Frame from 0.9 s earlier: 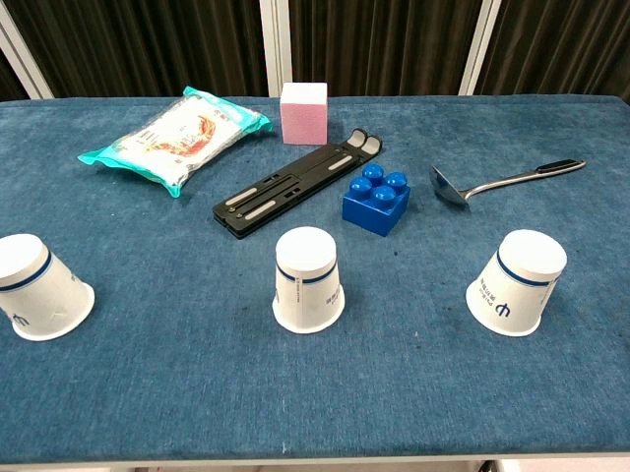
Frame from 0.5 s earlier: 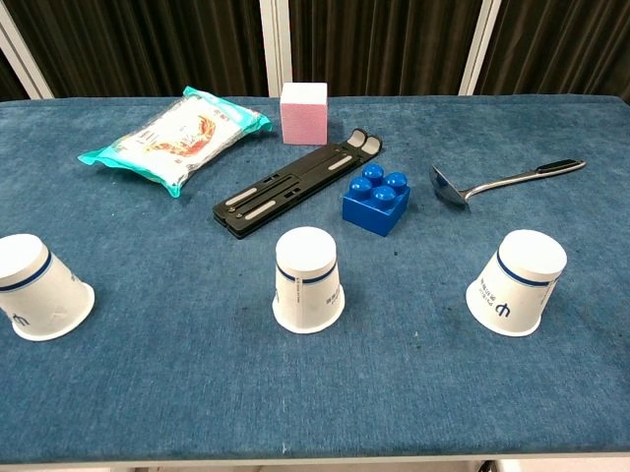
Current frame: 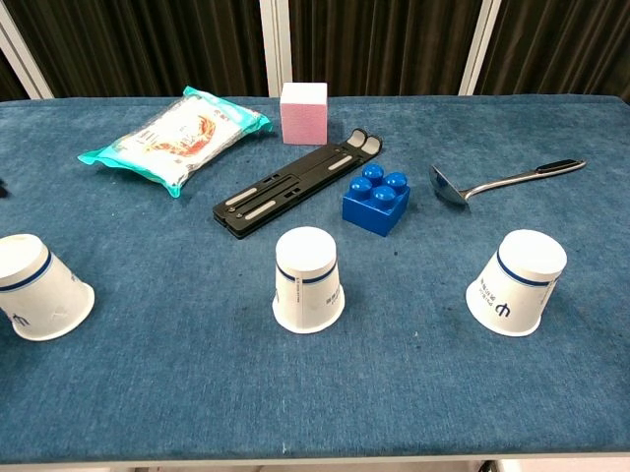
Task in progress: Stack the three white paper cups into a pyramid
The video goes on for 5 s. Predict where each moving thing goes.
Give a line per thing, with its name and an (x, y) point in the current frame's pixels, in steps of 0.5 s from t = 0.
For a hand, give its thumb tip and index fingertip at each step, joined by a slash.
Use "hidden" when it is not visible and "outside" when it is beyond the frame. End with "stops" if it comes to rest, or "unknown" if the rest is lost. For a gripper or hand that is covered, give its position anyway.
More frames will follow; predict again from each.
white paper cup with blue stripe: (39, 288) (40, 288) (64, 279) (153, 265) (225, 272) (239, 278) stops
white paper cup with blue stripe: (516, 283) (516, 283) (516, 283) (516, 283) (516, 283) (516, 283) (516, 283) (516, 283) (516, 283) (519, 265) (378, 212)
left robot hand: outside outside (26, 289)/(70, 234) (122, 271)/(162, 217) (202, 276)/(236, 224) (217, 286)/(251, 231) (185, 273)/(229, 194) (69, 232)/(113, 133) (22, 231)/(62, 130) (0, 246)/(26, 142) outside
right robot hand: outside outside outside outside outside outside outside (628, 280)/(544, 190) (562, 301)/(484, 226) (549, 274)/(494, 231) (407, 215)/(347, 171)

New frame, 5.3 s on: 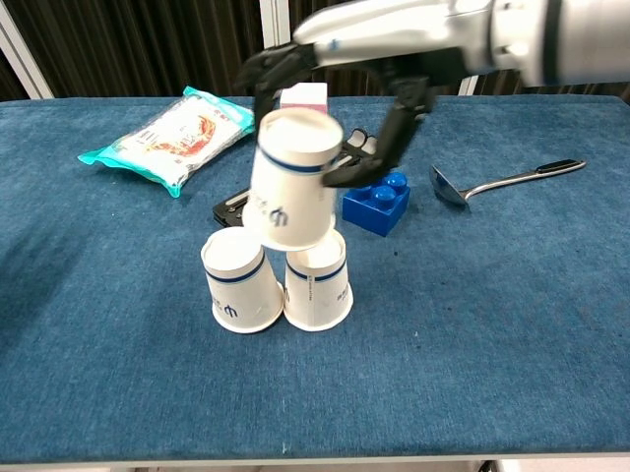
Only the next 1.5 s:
white paper cup with blue stripe: (293, 180) (261, 206) (261, 213) (261, 213)
right robot hand: (322, 180)/(259, 135) (282, 207)/(216, 161) (327, 177)/(250, 112) (399, 120)/(311, 26)

